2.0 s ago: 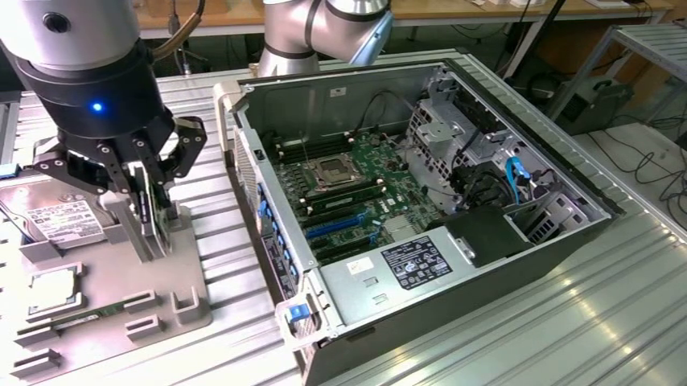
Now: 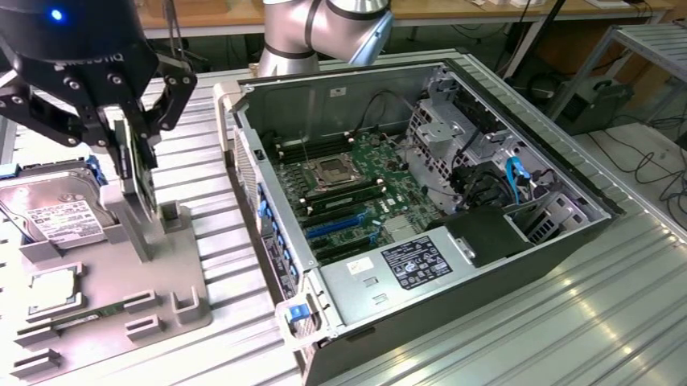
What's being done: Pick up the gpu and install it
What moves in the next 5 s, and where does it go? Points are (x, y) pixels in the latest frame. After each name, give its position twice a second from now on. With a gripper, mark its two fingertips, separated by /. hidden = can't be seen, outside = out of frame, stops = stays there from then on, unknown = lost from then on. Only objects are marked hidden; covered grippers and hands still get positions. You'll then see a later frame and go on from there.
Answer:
graphics card: (137, 169) (132, 156) (129, 149) (130, 147) (133, 146) (137, 144) (141, 144) (144, 143) stops
gripper: (150, 166)/(129, 170) (145, 151)/(123, 155) (143, 146)/(121, 150) (143, 146)/(121, 150) (148, 145)/(126, 149) (153, 144)/(131, 148) (156, 144)/(134, 148) (158, 143)/(136, 147) (160, 143)/(138, 147) stops

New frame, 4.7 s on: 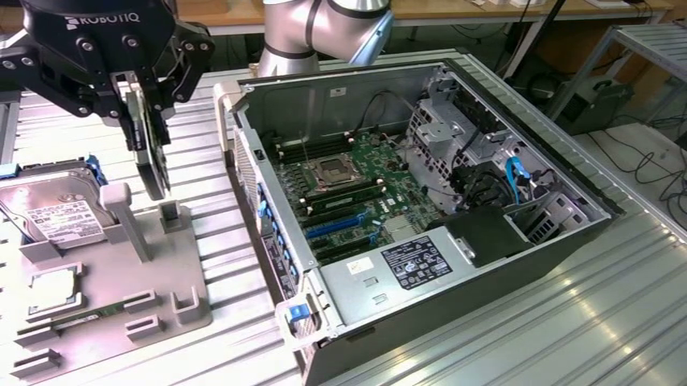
graphics card: (148, 143) (149, 142) (151, 142) (153, 141) (155, 141) (158, 140) (161, 140) (164, 139) (167, 138) (172, 138) (176, 138)
gripper: (163, 143)/(141, 146) (164, 142)/(142, 146) (165, 142)/(144, 146) (167, 142)/(146, 146) (169, 142)/(148, 145) (172, 141)/(150, 145) (174, 141)/(153, 145) (177, 140)/(156, 144) (180, 140)/(159, 144) (184, 139)/(163, 143) (187, 139)/(166, 142)

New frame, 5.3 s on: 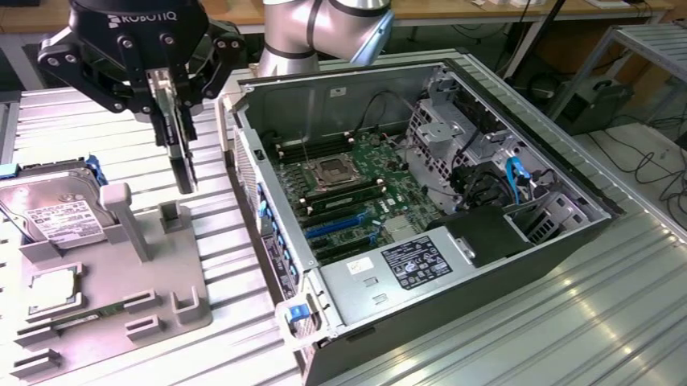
graphics card: (178, 137) (183, 136) (188, 135) (192, 134) (197, 133) (201, 133) (205, 132) (209, 132) (213, 131) (217, 131) (221, 131)
gripper: (189, 138)/(169, 142) (193, 138)/(173, 141) (199, 137)/(178, 140) (203, 136)/(183, 140) (206, 135)/(186, 139) (211, 135)/(192, 138) (215, 134)/(195, 138) (218, 134)/(198, 137) (221, 133)/(202, 137) (224, 132)/(205, 136) (227, 132)/(208, 135)

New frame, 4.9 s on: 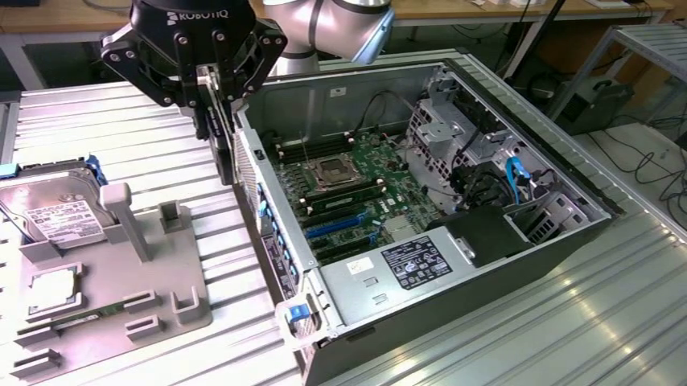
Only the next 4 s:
graphics card: (220, 131) (223, 130) (227, 129) (230, 129) (233, 128) (237, 128) (240, 127) (244, 126) (248, 125)
gripper: (227, 132)/(208, 136) (230, 131)/(211, 135) (233, 131)/(214, 135) (236, 131)/(217, 134) (239, 130)/(221, 134) (243, 130)/(224, 133) (245, 129)/(226, 133) (248, 129)/(230, 132) (252, 128)/(234, 132)

